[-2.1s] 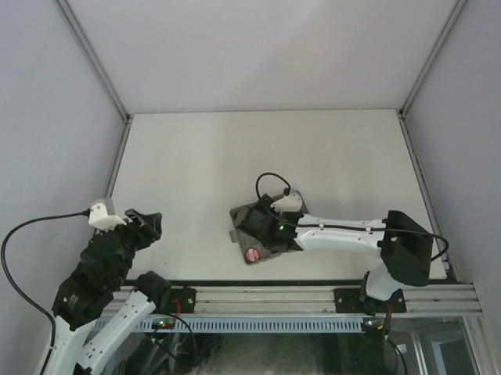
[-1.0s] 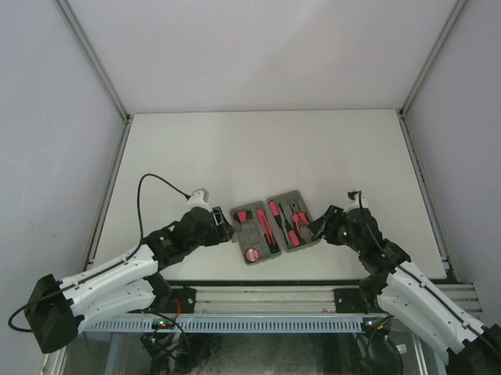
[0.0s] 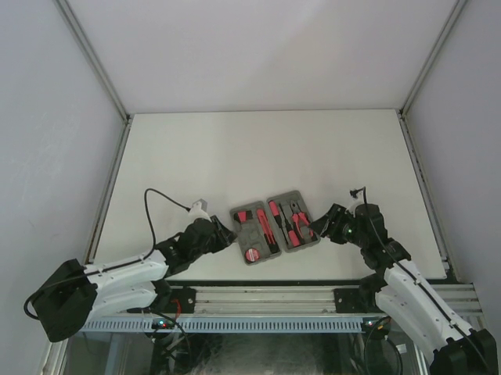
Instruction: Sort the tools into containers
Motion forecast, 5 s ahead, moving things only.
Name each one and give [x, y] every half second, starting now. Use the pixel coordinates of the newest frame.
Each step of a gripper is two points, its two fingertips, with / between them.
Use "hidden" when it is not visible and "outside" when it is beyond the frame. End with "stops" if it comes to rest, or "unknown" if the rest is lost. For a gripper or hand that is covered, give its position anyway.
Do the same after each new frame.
grey tool case: [275, 227] [275, 227] [275, 226] [277, 225] [278, 224] [276, 222] [271, 222] [262, 224] [257, 228] stops
robot's left gripper: [230, 236]/[235, 234] [233, 237]/[235, 236] [233, 234]/[233, 234] stops
robot's right gripper: [309, 225]/[320, 228] [309, 226]/[319, 229] [310, 225]/[323, 231] [308, 221]/[320, 228] [304, 218]/[315, 224] [303, 215]/[314, 219] [292, 212]/[303, 213] [266, 218]/[278, 216] [251, 221]/[263, 218] [247, 220]/[256, 217] [245, 229]/[250, 227]

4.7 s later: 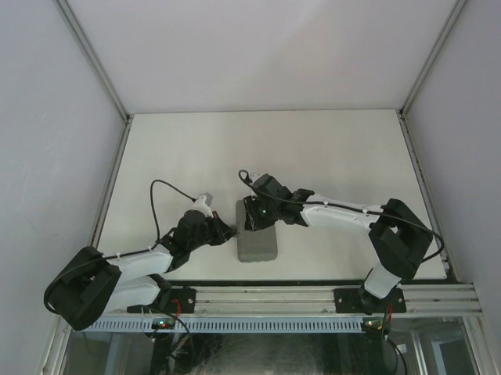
robot's left gripper: [235, 231]/[235, 231] [234, 231]/[234, 231] [221, 230]/[232, 227] [225, 232]/[238, 228] [230, 234]/[239, 231] [231, 233]/[239, 230] [231, 231]/[239, 229] [229, 229]/[238, 228] [231, 229]/[237, 228] stops
robot's right gripper: [246, 228]/[252, 225] [245, 230]/[249, 228] [246, 230]/[249, 228] [246, 230]/[249, 228] [246, 229]/[249, 228] [261, 230]/[265, 228] [267, 228]/[275, 225] [266, 228]/[272, 226] stops

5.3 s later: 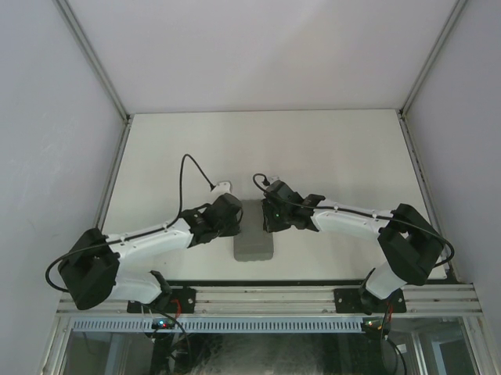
robot's left gripper: [234, 227]/[238, 227] [235, 228]/[238, 227] [235, 228]/[238, 227] [238, 227]/[240, 227] [238, 227]/[239, 227] [226, 223]/[242, 221] [219, 238]/[240, 230] [227, 236]/[243, 229] [228, 232]/[241, 228] stops

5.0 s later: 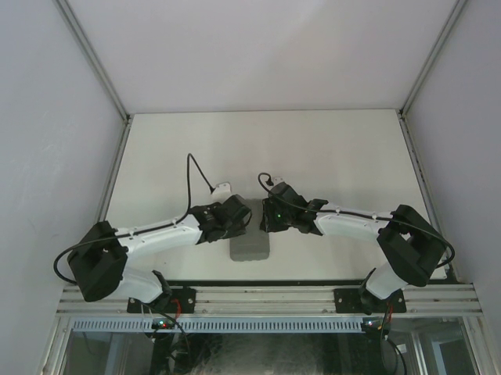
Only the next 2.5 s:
robot's left gripper: [231, 231]/[241, 228] [232, 230]/[242, 228] [225, 219]/[241, 219] [186, 203]/[210, 199] [145, 210]/[173, 204] [144, 210]/[173, 205]
robot's right gripper: [261, 228]/[267, 227] [262, 227]/[267, 226] [267, 228]/[274, 226] [276, 212]/[296, 204] [335, 202]/[364, 199] [344, 210]/[372, 211]

